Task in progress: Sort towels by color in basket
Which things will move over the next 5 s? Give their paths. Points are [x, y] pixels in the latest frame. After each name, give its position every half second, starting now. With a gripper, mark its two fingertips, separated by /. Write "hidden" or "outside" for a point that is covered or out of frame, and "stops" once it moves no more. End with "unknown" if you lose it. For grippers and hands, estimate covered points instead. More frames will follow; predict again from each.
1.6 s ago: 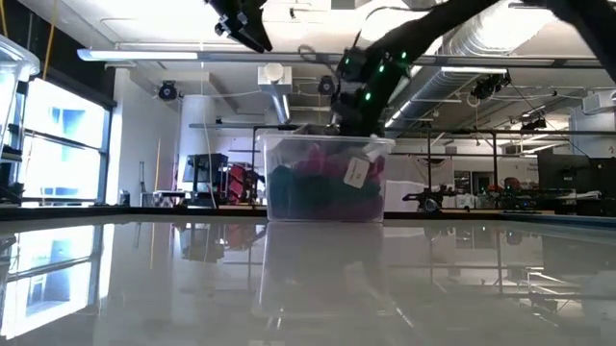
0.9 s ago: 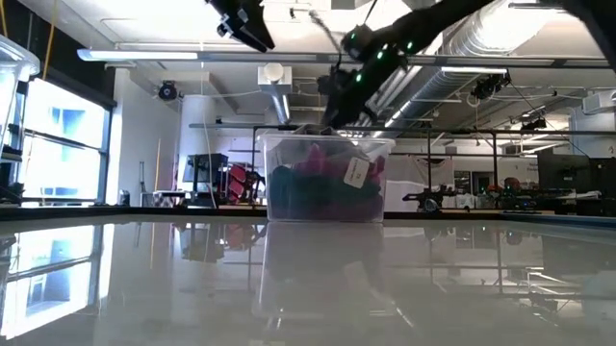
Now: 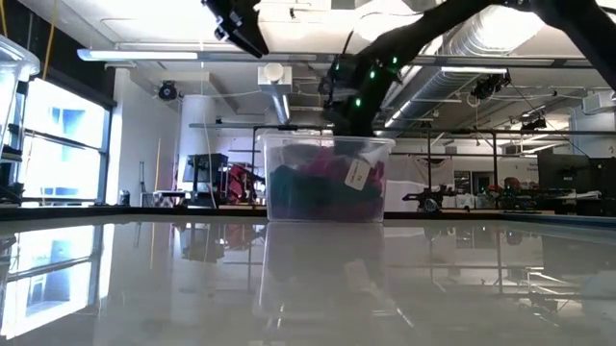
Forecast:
pinkish-red towel: hidden hidden hidden hidden hidden hidden hidden [574, 226] [487, 178] [373, 90] [340, 42]
robot's left gripper: [261, 57]/[267, 54] [268, 62]/[270, 56] [263, 117]/[263, 111] [270, 120]/[274, 121] [264, 83]/[269, 80] [270, 71]/[275, 68] [283, 55]/[287, 50] [288, 39]/[292, 33] [298, 23]/[299, 11] outside outside
robot's right gripper: [334, 165]/[337, 166] [346, 95]/[348, 103] [354, 133]/[356, 141] [339, 142]/[347, 147] [428, 88]/[431, 96] outside outside outside [443, 125]/[443, 126] outside outside

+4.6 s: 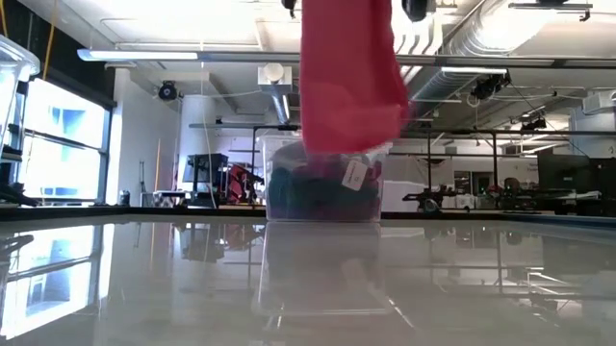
pinkish-red towel: [351, 72] [337, 35] [313, 30] hidden hidden hidden hidden hidden hidden hidden hidden
robot's right gripper: outside outside outside/[363, 3] [379, 16]/[387, 39] [374, 22]/[384, 40] [367, 17]/[377, 35] stops

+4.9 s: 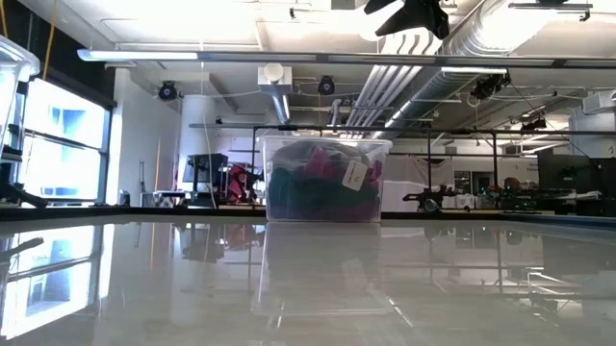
robot's left gripper: outside outside outside outside outside outside outside outside outside outside [188, 2]/[188, 2]
robot's right gripper: [366, 15]/[376, 34] [366, 13]/[375, 34] [370, 9]/[377, 33] outside outside outside [522, 32]/[522, 32] [495, 85]/[495, 85] [489, 123]/[489, 123] stops

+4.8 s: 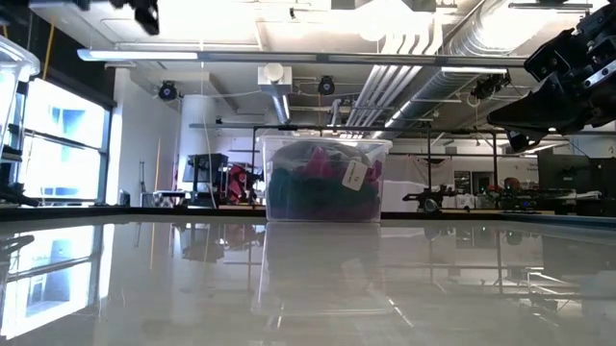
robot's left gripper: outside [187, 51]/[187, 51] [164, 57]/[164, 57] [155, 49]/[155, 49] [155, 51]/[155, 51] [149, 78]/[148, 78] stops
robot's right gripper: [489, 124]/[489, 124] [489, 124]/[489, 124] [489, 124]/[489, 124] [489, 124]/[489, 124] [489, 124]/[489, 124] [489, 124]/[489, 124] [489, 124]/[489, 124] [489, 124]/[489, 124] [495, 99]/[495, 99] [498, 82]/[498, 82] [497, 84]/[497, 84]

